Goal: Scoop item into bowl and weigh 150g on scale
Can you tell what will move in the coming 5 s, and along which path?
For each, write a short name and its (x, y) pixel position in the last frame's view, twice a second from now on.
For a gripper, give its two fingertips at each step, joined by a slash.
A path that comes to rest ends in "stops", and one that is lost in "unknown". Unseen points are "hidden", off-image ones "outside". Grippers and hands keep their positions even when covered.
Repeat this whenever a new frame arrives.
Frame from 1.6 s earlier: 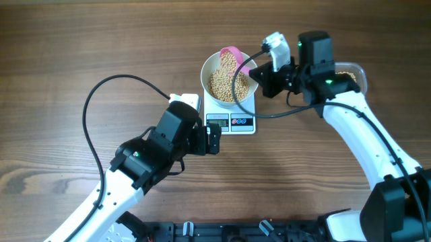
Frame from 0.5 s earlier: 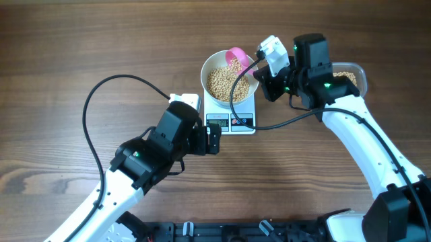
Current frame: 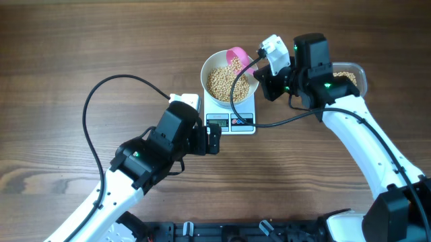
pink measuring scoop: (241, 62) (241, 62) (240, 62) (241, 61) (244, 51) (310, 50) (343, 68) (351, 73) (325, 69) (284, 64) (242, 58)
robot's right gripper: (256, 74)/(256, 74) (256, 74)/(256, 74) (257, 74)/(257, 73) (255, 74)/(255, 74) (252, 70)/(252, 69) (323, 58)/(323, 58) (361, 87)/(361, 87) (354, 83)/(355, 83) (346, 85)/(346, 85) (313, 68)/(313, 68) (259, 73)/(259, 73)

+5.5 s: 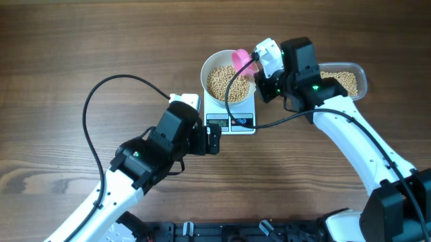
pink measuring scoop: (246, 65) (245, 75) (236, 73) (239, 69) (240, 66) (240, 65) (239, 70) (241, 69) (242, 67) stops
robot's right gripper: (257, 75)/(257, 75) (256, 84)/(256, 84) (245, 83)/(245, 83) (255, 75)/(255, 75) (255, 75)/(255, 75) (255, 76)/(255, 76) (253, 80)/(253, 80) (257, 80)/(258, 80) stops

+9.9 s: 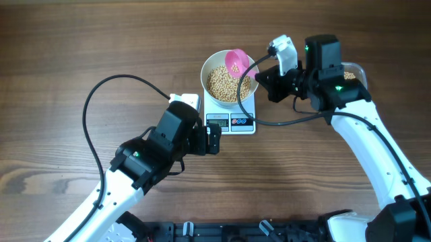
pink measuring scoop: (241, 65) (238, 67) (234, 68) (235, 70) (237, 69) (237, 68) (237, 67) (236, 67) (248, 62) (300, 45) (338, 75)
robot's right gripper: (257, 76)/(257, 76) (253, 83)/(253, 82) (251, 82)/(251, 81) (251, 81)/(251, 80) (254, 79)/(254, 79) (254, 80)/(254, 80) (254, 78)/(254, 78) (254, 78)/(254, 78) (251, 77)/(251, 77) (325, 63)/(325, 63) (356, 89)/(356, 89)

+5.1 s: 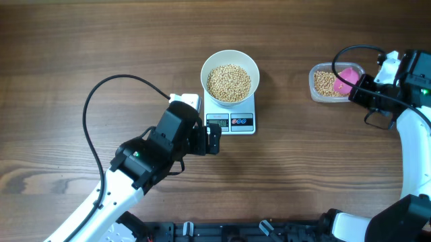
pink measuring scoop: (348, 83) (343, 91) stops
robot's right gripper: (353, 91)/(354, 91) (342, 78)/(370, 92) (350, 64)/(385, 75) (306, 90)/(347, 86) (307, 81)/(348, 78) (312, 95)/(354, 91) (318, 115)/(359, 116) (319, 119)/(359, 121) (329, 121)/(370, 125) stops

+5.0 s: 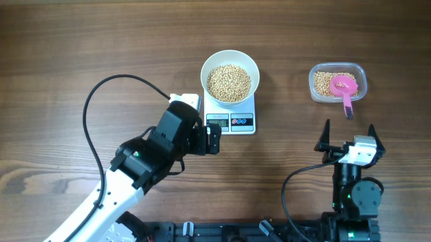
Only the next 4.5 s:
robot's left gripper: (186, 127)/(220, 131) (186, 127)/(220, 131) (186, 127)/(220, 131) (186, 127)/(220, 131) (186, 127)/(220, 131) (186, 127)/(220, 131) (186, 127)/(220, 131) (181, 122)/(216, 128) (141, 115)/(176, 117) (115, 121)/(150, 122)
robot's right gripper: (329, 121)/(369, 125) (321, 121)/(360, 124) stops

